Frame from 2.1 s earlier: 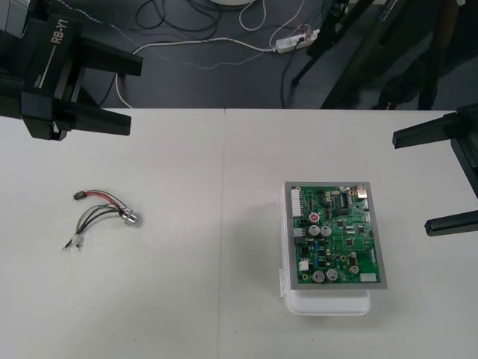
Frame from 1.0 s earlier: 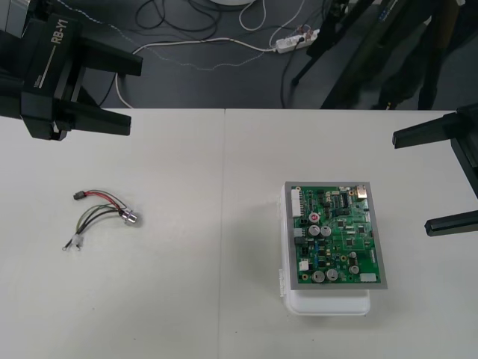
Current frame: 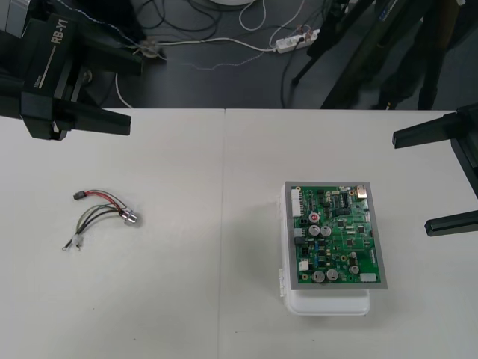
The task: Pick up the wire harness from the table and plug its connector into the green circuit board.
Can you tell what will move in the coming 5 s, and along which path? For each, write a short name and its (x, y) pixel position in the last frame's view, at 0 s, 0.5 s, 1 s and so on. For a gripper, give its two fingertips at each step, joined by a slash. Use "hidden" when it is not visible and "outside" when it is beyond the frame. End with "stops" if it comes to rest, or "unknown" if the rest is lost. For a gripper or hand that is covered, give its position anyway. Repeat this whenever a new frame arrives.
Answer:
robot's left gripper: (130, 122)/(141, 72) (130, 122)/(141, 72) (130, 122)/(141, 72) (131, 143)/(142, 97) (129, 148)/(140, 101) (109, 172)/(127, 122) (102, 169)/(132, 144) (98, 170)/(133, 169) (91, 156)/(120, 173) (108, 157)/(121, 187) (122, 166)/(124, 199)
robot's right gripper: (427, 222)/(399, 145) (420, 234)/(392, 158) (421, 251)/(391, 174) (413, 240)/(391, 165) (410, 243)/(395, 170) (406, 243)/(392, 171) (405, 244)/(393, 169) (405, 244)/(393, 169) (405, 241)/(394, 169) stops

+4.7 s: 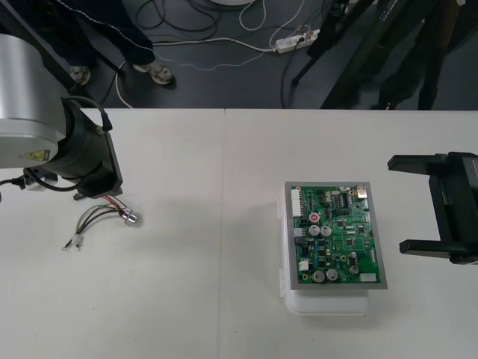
wire harness: (102, 215) (102, 215) (102, 215) (102, 215) (102, 215) (102, 215) (101, 214) (102, 212) (113, 201) (116, 184) (104, 162)
robot's left gripper: (110, 159)/(119, 191) (126, 174)/(124, 207) (130, 181)/(123, 213) (123, 177)/(117, 206) (120, 205)/(114, 233) (132, 206)/(127, 233) (134, 204)/(129, 230) (130, 208)/(128, 220) (146, 184)/(148, 197) (142, 151)/(149, 163) (120, 122)/(131, 128)

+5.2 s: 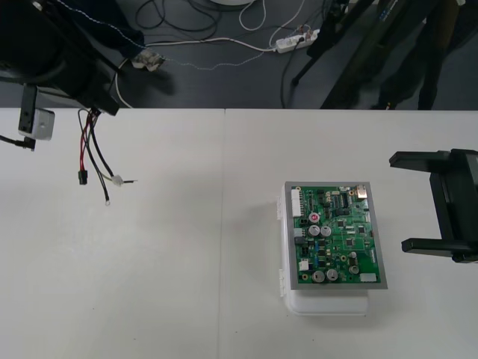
wire harness: (99, 151) (96, 121) (94, 105) (95, 100) (109, 135) (139, 165) (187, 188) (232, 193) (257, 226) (281, 260) (288, 267)
robot's left gripper: (108, 111)/(120, 113) (92, 80)/(101, 72) (89, 45)/(94, 26) (80, 67)/(83, 42) (94, 136)/(98, 112) (122, 190)/(128, 167) (165, 227)/(173, 204) (205, 243)/(214, 224) (230, 276)/(240, 261) (243, 319)/(253, 305) (246, 325)/(256, 315)
robot's right gripper: (406, 238)/(396, 163) (406, 229)/(396, 151) (409, 202)/(391, 125) (396, 194)/(375, 112) (379, 205)/(348, 118) (363, 218)/(324, 129) (356, 208)/(320, 129) (355, 199)/(318, 119) (350, 170)/(313, 88) (333, 194)/(286, 112) (354, 205)/(301, 125)

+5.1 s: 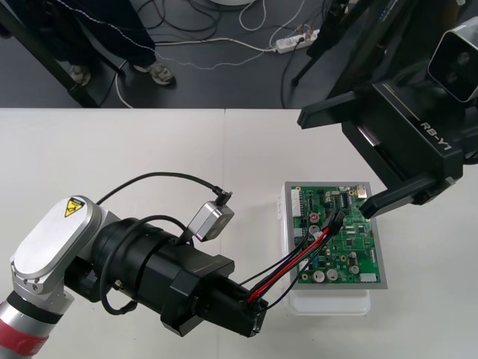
wire harness: (289, 267) (289, 265) (289, 264) (289, 264) (288, 263) (284, 262) (284, 258) (276, 242) (270, 222) (284, 214) (282, 180)
robot's left gripper: (246, 324)/(256, 315) (246, 324)/(256, 315) (245, 324)/(256, 314) (246, 323)/(257, 314) (246, 323)/(258, 314) (246, 323)/(258, 313) (239, 329)/(263, 309) (227, 312)/(255, 277) (218, 246)/(235, 207) (220, 221)/(225, 160) (255, 212)/(257, 149)
robot's right gripper: (362, 203)/(307, 123) (368, 200)/(318, 128) (358, 232)/(307, 161) (356, 246)/(302, 171) (342, 227)/(313, 187) (330, 210)/(324, 202) (330, 210)/(324, 202) (330, 210)/(324, 202) (329, 208)/(324, 200) (326, 197)/(322, 189) (318, 160)/(315, 152)

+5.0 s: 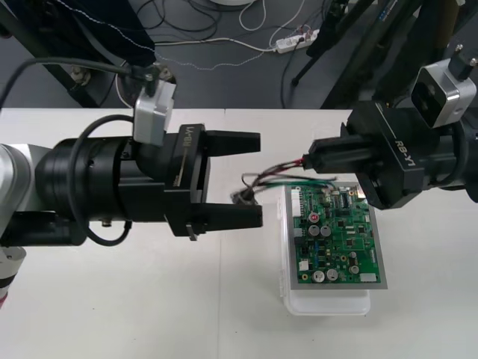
wire harness: (282, 180) (280, 185) (279, 179) (275, 175) (276, 179) (279, 186) (279, 184) (279, 183) (279, 185) (277, 186) (266, 184)
robot's left gripper: (255, 212)/(257, 149) (276, 204)/(270, 144) (281, 199)/(274, 140) (284, 195)/(278, 142) (288, 187)/(284, 150) (290, 178)/(287, 160) (289, 171)/(288, 160) (289, 169)/(288, 161) (287, 166)/(287, 164) (287, 167)/(286, 165) (279, 170)/(279, 168)
robot's right gripper: (318, 160)/(315, 152) (308, 162)/(307, 155) (308, 158)/(308, 151) (304, 151)/(303, 144) (308, 154)/(308, 147) (309, 156)/(308, 150) (309, 157)/(308, 150) (310, 158)/(309, 151) (310, 158)/(309, 151) (312, 167)/(308, 142) (327, 189)/(317, 120)

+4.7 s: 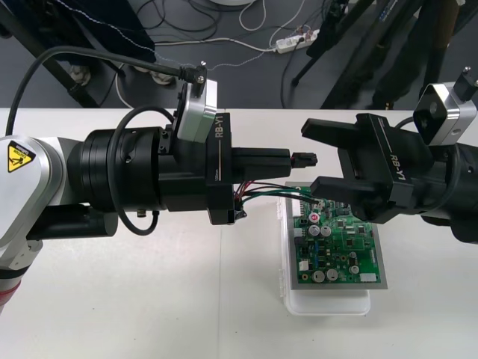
wire harness: (276, 186) (260, 183) (241, 188) (220, 200) (211, 214) (224, 230) (236, 240) (245, 242) (255, 245) (263, 247) (266, 249)
robot's left gripper: (285, 167)/(285, 165) (273, 168)/(273, 166) (241, 159)/(241, 157) (211, 182)/(211, 181) (204, 203)/(204, 202) (219, 225)/(219, 223) (240, 239)/(240, 237) (251, 236)/(251, 234) (263, 242)/(263, 241) (273, 242)/(274, 241) (276, 246)/(276, 245)
robot's right gripper: (314, 179)/(307, 130) (337, 199)/(326, 130) (388, 214)/(366, 149) (418, 214)/(402, 154) (429, 232)/(411, 179) (431, 238)/(414, 188) (423, 249)/(405, 201) (419, 255)/(401, 207) (402, 252)/(392, 204) (395, 259)/(387, 212) (390, 259)/(382, 212)

